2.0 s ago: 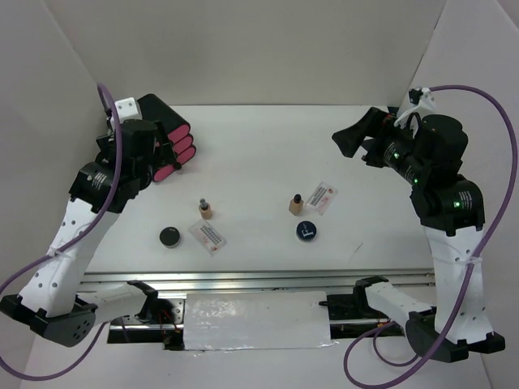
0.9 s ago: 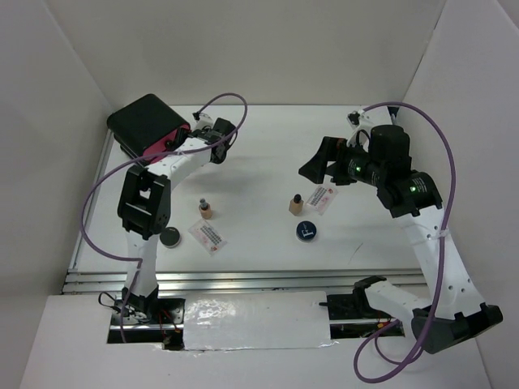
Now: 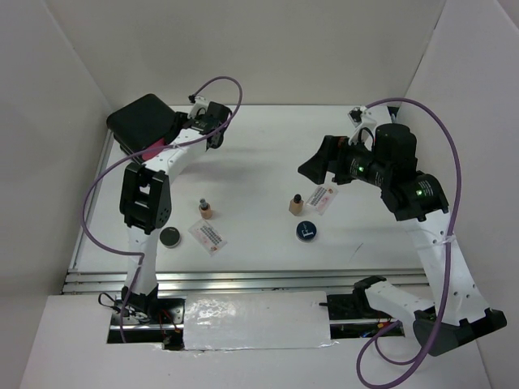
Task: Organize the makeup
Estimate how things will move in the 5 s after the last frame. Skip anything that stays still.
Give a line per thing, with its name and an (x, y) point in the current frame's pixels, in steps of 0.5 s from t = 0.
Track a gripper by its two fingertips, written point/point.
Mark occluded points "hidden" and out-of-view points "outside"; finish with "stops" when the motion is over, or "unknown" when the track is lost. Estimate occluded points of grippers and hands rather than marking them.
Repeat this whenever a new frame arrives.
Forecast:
black drawer organizer: (151, 134) (151, 134) (151, 134) (150, 133) (154, 132) (160, 131) stops
pink top drawer with black knob: (152, 130) (152, 130) (152, 130) (152, 129) (158, 130) (169, 135) (176, 141) stops
robot's left gripper: (164, 138)/(175, 140) (161, 145)/(173, 147) (160, 147)/(169, 148) (161, 145)/(169, 147) (171, 149)/(179, 151) (184, 160)/(193, 161) (187, 159)/(210, 163) (186, 155)/(216, 154) (187, 217)/(215, 208) (196, 244)/(220, 231) (200, 244)/(223, 231)
robot's right gripper: (299, 168)/(323, 166) (299, 167)/(322, 165) (297, 168)/(320, 165) (297, 166)/(320, 164) (296, 166)/(320, 164) (297, 168)/(319, 164) (295, 170)/(318, 166) (296, 172)/(318, 168) (290, 174)/(311, 170) (282, 181)/(301, 175) (275, 185)/(293, 176)

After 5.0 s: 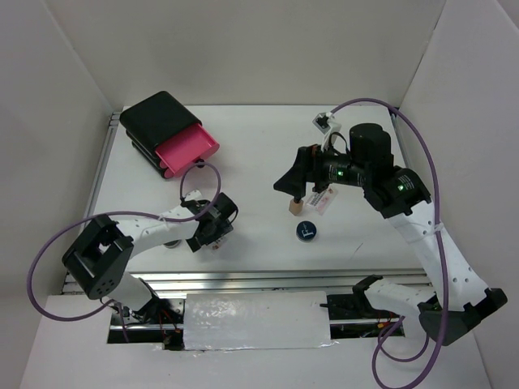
clear false eyelash pack: (208, 237) (208, 235) (208, 235) hidden hidden hidden hidden hidden (187, 157) stops
robot's left gripper: (200, 244)/(223, 231) (202, 244)/(220, 234) (202, 241)/(220, 229) (188, 160)/(211, 152) (190, 125)/(210, 135) (178, 141)/(196, 153) (173, 136)/(192, 147) (166, 136)/(190, 150) (152, 116)/(184, 118) (161, 161)/(191, 160) (163, 164)/(193, 163)
robot's right gripper: (275, 185)/(293, 176) (274, 185)/(293, 177) (274, 182)/(294, 174) (273, 177)/(293, 168) (272, 178)/(292, 169) (272, 179)/(291, 170) (272, 180)/(291, 170) (272, 179)/(291, 170) (307, 156)/(332, 167) (314, 186)/(336, 199) (313, 193)/(334, 206)

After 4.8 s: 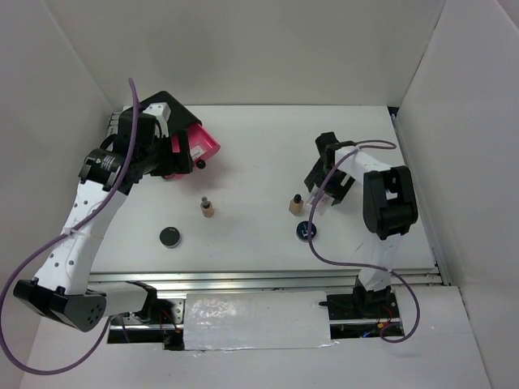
clear false eyelash pack: (321, 198) (321, 198) (324, 185) (295, 158) (213, 128) (188, 133) (186, 139) (182, 145) hidden hidden (181, 144)
robot's left gripper: (163, 164)/(193, 163) (162, 160)/(192, 161) (162, 156)/(192, 157) (154, 152)/(185, 152) (144, 150)/(177, 148) (138, 149)/(172, 145) (137, 150)/(171, 147) (139, 153)/(172, 150) (194, 163)/(195, 164) (216, 170)/(216, 170) (205, 170)/(205, 170)
robot's right gripper: (313, 192)/(334, 204) (313, 192)/(333, 203) (315, 191)/(331, 200) (310, 132)/(326, 145) (209, 116)/(223, 132) (187, 121)/(198, 138) (185, 129)/(196, 146) (188, 127)/(204, 148) (294, 96)/(307, 119) (315, 152)/(335, 169) (320, 150)/(342, 166)

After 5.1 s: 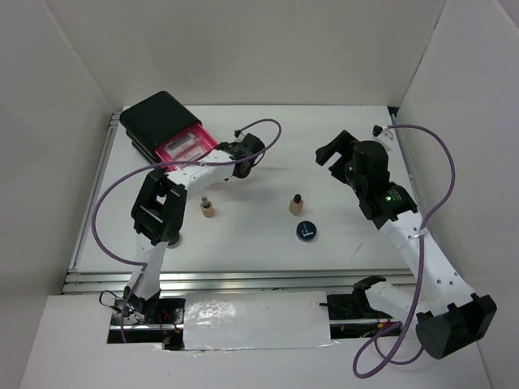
pink top drawer with black knob: (176, 141) (168, 133) (163, 128) stops
pink middle drawer with black knob: hidden hidden hidden hidden (165, 138) (165, 138) (165, 138) (165, 138) (166, 138) (169, 141) (184, 156)
robot's left gripper: (204, 168)/(204, 168) (193, 150)/(193, 150) (185, 142)/(185, 142) (184, 142)/(184, 142) (181, 149)/(184, 151) (182, 160)/(186, 163) (174, 156)/(186, 164) (176, 151)/(187, 158) (177, 151)/(183, 155) (184, 157)/(190, 161) (198, 169)/(204, 173)
robot's right gripper: (319, 150)/(341, 166) (318, 151)/(341, 166) (316, 145)/(339, 160) (316, 145)/(339, 160) (317, 148)/(340, 163) (319, 152)/(342, 166) (311, 155)/(336, 168) (307, 157)/(331, 169) (305, 156)/(330, 168) stops

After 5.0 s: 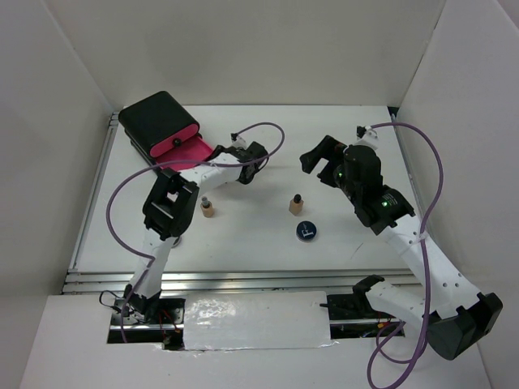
round black compact: (170, 237) (170, 237) (170, 237) (170, 237) (170, 237) (168, 228) hidden (178, 160) (186, 168) stops
robot's left gripper: (198, 169)/(204, 173) (201, 165)/(221, 174) (157, 182)/(184, 168) (166, 236)/(188, 221) (161, 242)/(182, 225) (164, 245)/(178, 234) (155, 172)/(171, 159) (164, 168)/(180, 157) (166, 172)/(187, 158) (155, 145)/(178, 128) (147, 174)/(172, 159)
robot's right gripper: (303, 156)/(327, 168) (302, 156)/(327, 168) (301, 150)/(327, 159) (288, 152)/(313, 160) (283, 154)/(307, 161) (281, 151)/(305, 158) (280, 150)/(304, 157) (282, 149)/(306, 157) (283, 148)/(308, 156) (300, 172)/(326, 183) (301, 216)/(327, 225)

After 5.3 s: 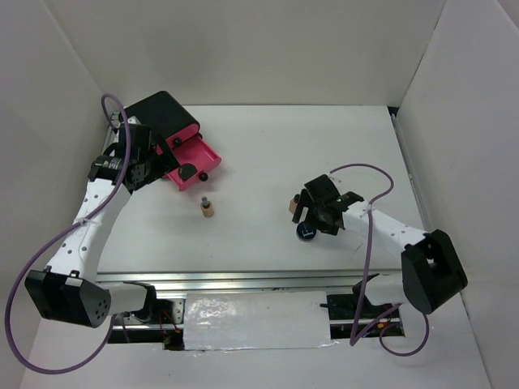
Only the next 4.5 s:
pink middle drawer with black knob: (185, 156) (185, 156) (185, 156) (185, 156) (185, 157) (185, 157) (184, 156) (182, 156) (180, 154) (170, 144)
round navy compact with white letter: (306, 231) (304, 232) (256, 196) (207, 159) (198, 157) (201, 160) (200, 160) (199, 160) (197, 161) hidden
robot's left gripper: (149, 178)/(175, 165) (150, 178)/(176, 165) (145, 179)/(171, 165) (153, 176)/(178, 164) (151, 182)/(176, 170) (152, 187)/(178, 176) (148, 188)/(174, 177) (145, 189)/(171, 179) stops
robot's right gripper: (297, 222)/(322, 230) (296, 227)/(315, 232) (244, 194)/(263, 197) (194, 156)/(211, 158) (188, 152)/(204, 153) (186, 152)/(208, 152) (221, 147)/(225, 148) (225, 184)/(225, 184) (197, 176)/(197, 176) (186, 159)/(186, 159)

